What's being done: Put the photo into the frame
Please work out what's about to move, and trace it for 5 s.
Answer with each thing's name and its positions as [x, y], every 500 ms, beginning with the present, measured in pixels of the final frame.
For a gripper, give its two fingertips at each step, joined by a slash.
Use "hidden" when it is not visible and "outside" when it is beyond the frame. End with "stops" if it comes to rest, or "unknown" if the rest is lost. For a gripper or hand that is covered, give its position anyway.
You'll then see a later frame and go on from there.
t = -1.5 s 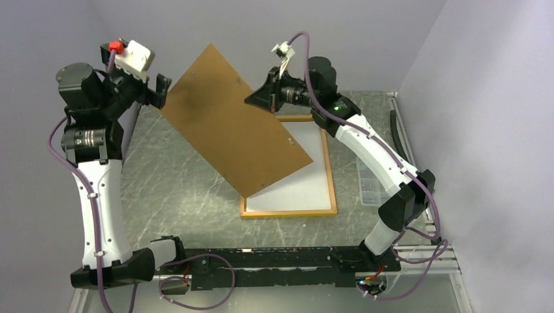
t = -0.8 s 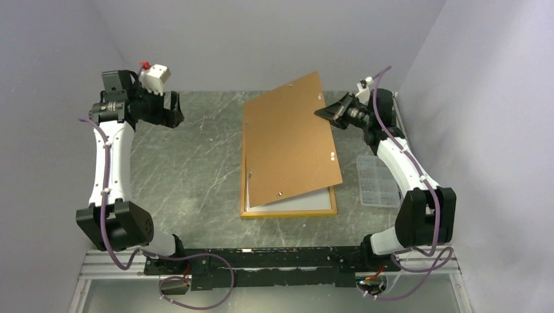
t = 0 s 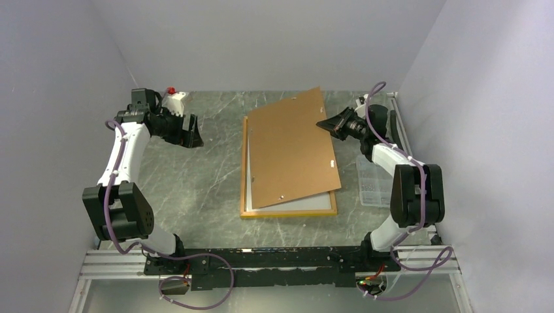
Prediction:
brown backing board: [292, 150] [291, 153] [290, 156] [290, 158] [288, 158] [283, 160] [280, 163] stops
robot's left gripper: [185, 138]/[203, 143] [185, 139]/[203, 145] [186, 141]/[203, 147] [186, 141]/[203, 148] [186, 142]/[204, 149] [188, 145]/[205, 152] [188, 146]/[205, 153] [188, 146]/[205, 153] [188, 147]/[205, 154] [206, 152]/[219, 155] [226, 172]/[232, 171]
robot's right gripper: [318, 123]/[318, 124] [316, 129]/[316, 129] [316, 133]/[316, 134] [316, 134]/[316, 134] [315, 136]/[315, 136] [310, 138]/[310, 138] [302, 144]/[310, 149] [298, 138]/[317, 145] [300, 136]/[322, 142] [261, 159]/[281, 162] [239, 183]/[255, 186]

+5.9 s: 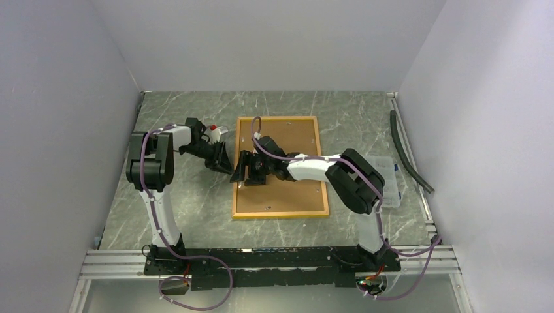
robot's left gripper: [232, 173]/[234, 172] [232, 173]/[234, 172] [233, 173]/[234, 172] [233, 173]/[234, 172] [233, 173]/[234, 173] [233, 173]/[234, 173] [234, 173]/[234, 173] [233, 173]/[234, 173] [227, 146]/[232, 144] [235, 149]/[237, 148] [236, 149]/[237, 148]
robot's right gripper: [231, 181]/[244, 184] [229, 182]/[240, 184] [226, 182]/[237, 184] [227, 181]/[237, 183] [230, 184]/[241, 185] [230, 185]/[241, 187] [230, 183]/[240, 185] [229, 182]/[238, 183] [249, 128]/[260, 132] [247, 138]/[257, 143] [238, 136]/[248, 140]

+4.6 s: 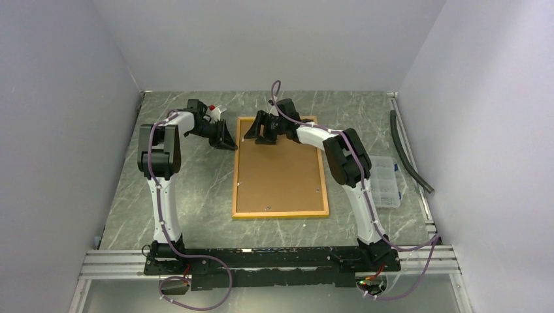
robot's left gripper: [236, 149]/[238, 148] [236, 149]/[237, 148] [236, 149]/[237, 148] [236, 149]/[237, 148] [236, 149]/[236, 148] [235, 149]/[236, 148] [231, 153]/[232, 152] [226, 171]/[228, 171] [233, 184]/[235, 185] [247, 205]/[250, 207] [224, 146]/[234, 151]
robot's right gripper: [244, 138]/[255, 142] [237, 136]/[246, 140] [236, 136]/[245, 140] [235, 135]/[242, 139] [234, 135]/[241, 139] [233, 134]/[241, 139] [233, 135]/[244, 142] [310, 105]/[324, 117] [305, 126]/[320, 138] [271, 115]/[287, 124] [299, 129]/[317, 140]

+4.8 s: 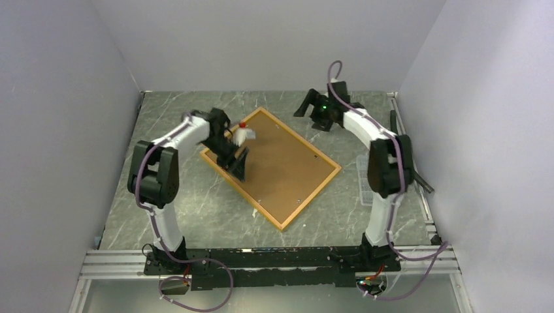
brown backing board: [270, 166] [270, 166] [270, 166] [271, 165] [272, 164] [274, 163] [277, 164] [281, 164] stops
wooden picture frame: [270, 166] [270, 166] [270, 166] [271, 165] [272, 164] [274, 163] [277, 164] [281, 164] stops
robot's left gripper: [237, 176]/[244, 181] [211, 130]/[224, 133] [216, 141]/[222, 142] [212, 168]/[220, 169] [204, 162]/[212, 162] [215, 169]/[217, 168] [227, 174]/[227, 174] [231, 179]/[231, 178] stops
robot's right gripper: [294, 116]/[311, 126] [304, 180]/[323, 192] [301, 182]/[317, 196] [311, 148]/[328, 161] [302, 134]/[321, 145] [237, 150]/[252, 156] [229, 155]/[243, 160] [230, 157]/[243, 162] [226, 154]/[238, 159] [223, 155]/[234, 160] [222, 156]/[233, 160]

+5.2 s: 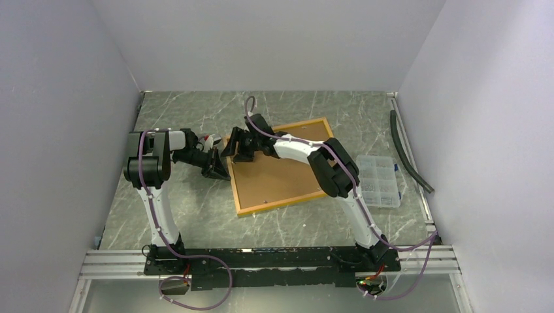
brown backing board: [286, 164] [286, 164] [286, 164] [286, 164] [286, 164] [277, 161] [269, 159] [269, 159] [270, 159] [272, 159] [289, 168]
wooden picture frame: [286, 164] [286, 164] [286, 164] [286, 164] [286, 164] [277, 161] [269, 159] [269, 159] [270, 159] [272, 159] [289, 168]
robot's left gripper: [231, 178]/[231, 178] [222, 178]/[224, 177] [227, 192]/[229, 192] [228, 193]/[230, 193] [228, 192]/[230, 193] [228, 196]/[231, 197] [236, 195]/[241, 197] [202, 124]/[215, 127] [209, 144]/[216, 143] [216, 161]/[219, 161] [231, 191]/[235, 190]
robot's right gripper: [221, 156]/[232, 160] [239, 137]/[255, 144] [320, 123]/[337, 137] [315, 131]/[331, 144] [328, 124]/[343, 138] [300, 115]/[316, 126] [289, 107]/[306, 118] [296, 152]/[314, 164] [289, 172]/[307, 183] [301, 153]/[317, 166] [307, 141]/[323, 155]

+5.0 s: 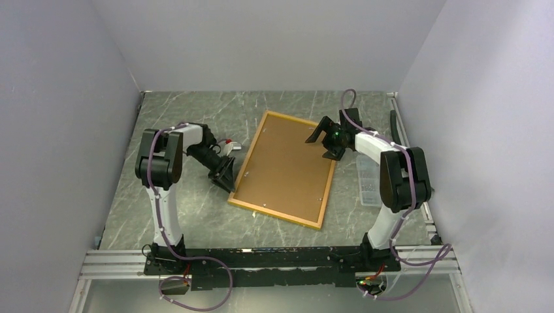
robot's left gripper: [231, 191]/[235, 190] [229, 175]/[234, 173] [235, 179]/[238, 179] [237, 180]/[238, 179] [237, 180]/[238, 179] [237, 180]/[238, 179] [235, 181]/[237, 179] [230, 178]/[234, 177] [235, 187]/[238, 187] [239, 198]/[243, 197] [227, 156]/[232, 154]
robot's right gripper: [307, 142]/[323, 155] [263, 153]/[281, 161] [243, 170]/[259, 176] [235, 172]/[250, 177] [234, 169]/[247, 174] [234, 168]/[246, 172] [236, 162]/[252, 168] [306, 143]/[324, 156] [320, 160]/[337, 174] [310, 144]/[328, 156] [305, 132]/[322, 144]

